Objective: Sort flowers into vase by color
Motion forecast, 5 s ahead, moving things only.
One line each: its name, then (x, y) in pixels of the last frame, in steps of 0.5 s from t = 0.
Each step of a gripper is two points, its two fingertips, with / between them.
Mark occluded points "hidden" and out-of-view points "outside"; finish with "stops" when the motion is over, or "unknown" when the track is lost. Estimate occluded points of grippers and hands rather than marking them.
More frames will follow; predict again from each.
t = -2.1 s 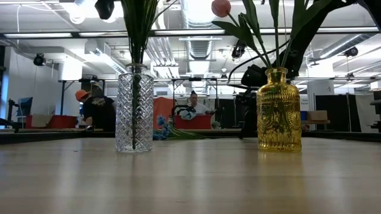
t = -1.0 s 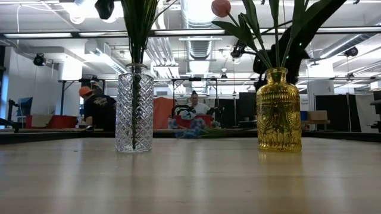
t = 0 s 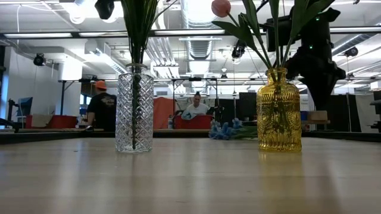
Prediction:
blue flower bunch: (244, 131) (244, 131) (244, 131) (244, 131) (244, 130) (246, 118) (245, 61) (244, 6) hidden hidden hidden
robot's right gripper: (321, 107)/(321, 107) (304, 111)/(310, 111) (283, 113)/(292, 114) (266, 123)/(275, 124) (259, 142)/(268, 142) (262, 133)/(264, 133) (250, 74)/(250, 74) (236, 4)/(236, 4) outside outside outside

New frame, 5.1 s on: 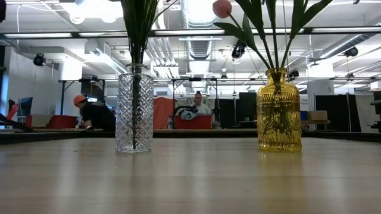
blue flower bunch: hidden hidden hidden hidden hidden (154, 12) (163, 14) (161, 15) (153, 19) (145, 24) (136, 28)
robot's left gripper: outside outside outside outside (77, 29)/(66, 23) (114, 70)/(108, 64) (124, 84)/(118, 78) (132, 95)/(131, 90) (136, 99)/(136, 95) (137, 98)/(136, 94) (138, 100)/(136, 97)

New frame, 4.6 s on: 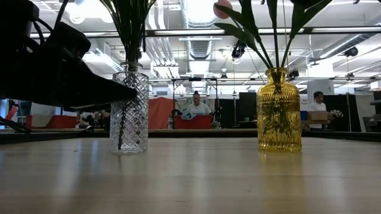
blue flower bunch: (143, 25) (135, 29) (133, 31) (135, 32) (137, 33) (137, 33) (139, 34) (138, 37) (135, 41) (132, 46) (130, 46)
clear cut-glass vase: (129, 110) (129, 110) (129, 110) (133, 110) (136, 110) (137, 110) (141, 110) (138, 110) (134, 111) stops
robot's left gripper: (138, 99)/(136, 95) (138, 101)/(136, 97) (138, 101)/(136, 98) (138, 101)/(136, 98) (137, 102)/(136, 99) (137, 102)/(136, 100) (144, 97)/(144, 96) (144, 101)/(145, 99) (134, 107)/(135, 105) stops
robot's right gripper: outside outside outside outside outside outside outside outside (136, 17)/(136, 18) (143, 35)/(143, 35) (145, 35)/(147, 36)

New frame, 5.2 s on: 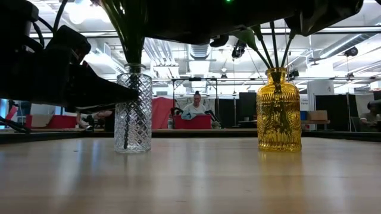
robot's left gripper: (134, 108)/(134, 106) (134, 106)/(134, 104) (130, 95)/(129, 89) (109, 65)/(98, 50) (70, 31)/(38, 7) outside outside outside (23, 1)/(23, 1) (58, 13)/(58, 13) (75, 16)/(75, 16)
robot's right gripper: (145, 32)/(153, 34) (143, 24)/(157, 28) (144, 1)/(158, 7) outside outside outside outside outside outside outside outside

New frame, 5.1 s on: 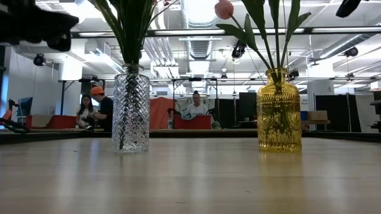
robot's left gripper: (76, 17)/(76, 17) (69, 34)/(69, 34) (83, 51)/(83, 51) (84, 59)/(84, 59) (84, 65)/(84, 65) (84, 67)/(84, 67) stops
robot's right gripper: outside (317, 1)/(315, 4) (311, 20)/(309, 21) (310, 20)/(309, 22) (311, 20)/(309, 22) (295, 65)/(296, 66) (293, 63)/(292, 64) (299, 61)/(297, 62) stops

